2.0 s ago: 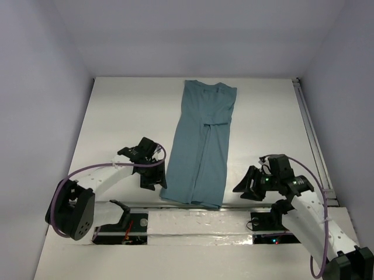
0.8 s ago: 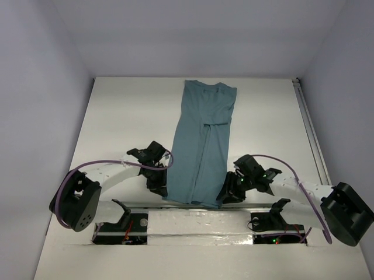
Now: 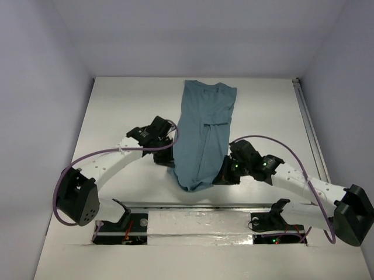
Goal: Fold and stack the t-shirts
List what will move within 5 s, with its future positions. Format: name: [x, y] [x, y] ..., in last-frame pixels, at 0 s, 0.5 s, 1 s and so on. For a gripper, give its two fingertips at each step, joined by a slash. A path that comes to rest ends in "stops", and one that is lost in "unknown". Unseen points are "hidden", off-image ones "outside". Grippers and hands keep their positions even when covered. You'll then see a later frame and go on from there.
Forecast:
teal t-shirt: [203, 135] [205, 126] [206, 122] [206, 119] [206, 118] [206, 118] [204, 124] [203, 127] stops
robot's left gripper: [173, 166]/[174, 166] [179, 133]/[180, 133] [182, 112]/[184, 112] [182, 110]/[183, 110] [175, 107]/[188, 104] [190, 125]/[195, 124] [182, 150]/[187, 148] [185, 135]/[190, 133] [180, 128]/[182, 127] [177, 112]/[179, 111] [169, 161]/[179, 158]
robot's right gripper: [214, 183]/[214, 183] [226, 151]/[226, 151] [232, 132]/[232, 132] [231, 123]/[231, 123] [226, 115]/[236, 119] [216, 117]/[216, 117] [219, 152]/[219, 152] [227, 153]/[227, 153] [226, 150]/[226, 150] [229, 156]/[229, 156] [229, 163]/[238, 167]

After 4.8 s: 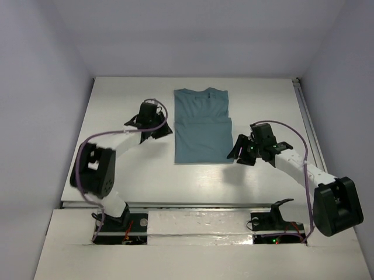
teal t-shirt: [203, 127] [203, 127] [203, 127] [203, 131] [204, 137] [202, 127] [203, 120] [206, 115] [206, 115] [203, 120] [202, 121]
robot's left gripper: [168, 134]/[172, 132] [170, 165]/[179, 162] [176, 163]/[178, 162] [176, 160]/[178, 160] [173, 170]/[175, 170] [172, 118]/[174, 118] [175, 101]/[176, 100] [173, 98]/[179, 95] [183, 93]/[187, 92] [189, 128]/[190, 128] [184, 109]/[186, 108]
robot's right gripper: [227, 157]/[236, 161] [229, 160]/[236, 164] [231, 161]/[233, 163] [232, 161]/[232, 161] [238, 167]/[238, 167] [236, 126]/[236, 126] [232, 105]/[232, 105] [232, 96]/[236, 98] [230, 102]/[230, 102] [222, 129]/[222, 129] [227, 110]/[227, 110]

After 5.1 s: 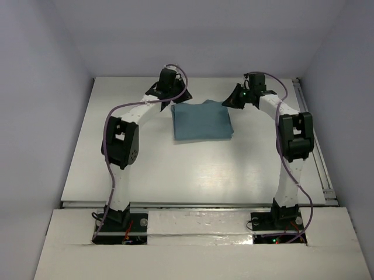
teal t-shirt: [202, 121] [200, 120] [199, 120] [199, 120] [203, 120] [192, 112] [147, 103] [120, 104] [116, 102] [121, 99] [121, 100]
robot's left gripper: [190, 98]/[191, 97] [173, 107]/[175, 106] [156, 99]/[164, 95] [158, 124]/[169, 119] [171, 118]/[183, 113] [185, 108]/[187, 107] [123, 102]/[124, 101] [95, 120]/[95, 118] [96, 101]/[95, 96] [98, 114]/[100, 96] [111, 107]/[124, 92]
robot's right gripper: [223, 104]/[223, 104] [220, 107]/[220, 107] [229, 90]/[234, 96] [236, 122]/[246, 128] [240, 123]/[251, 128] [241, 123]/[252, 129] [241, 125]/[251, 130] [239, 132]/[249, 138] [235, 138]/[245, 144] [234, 138]/[244, 143] [243, 127]/[243, 127]

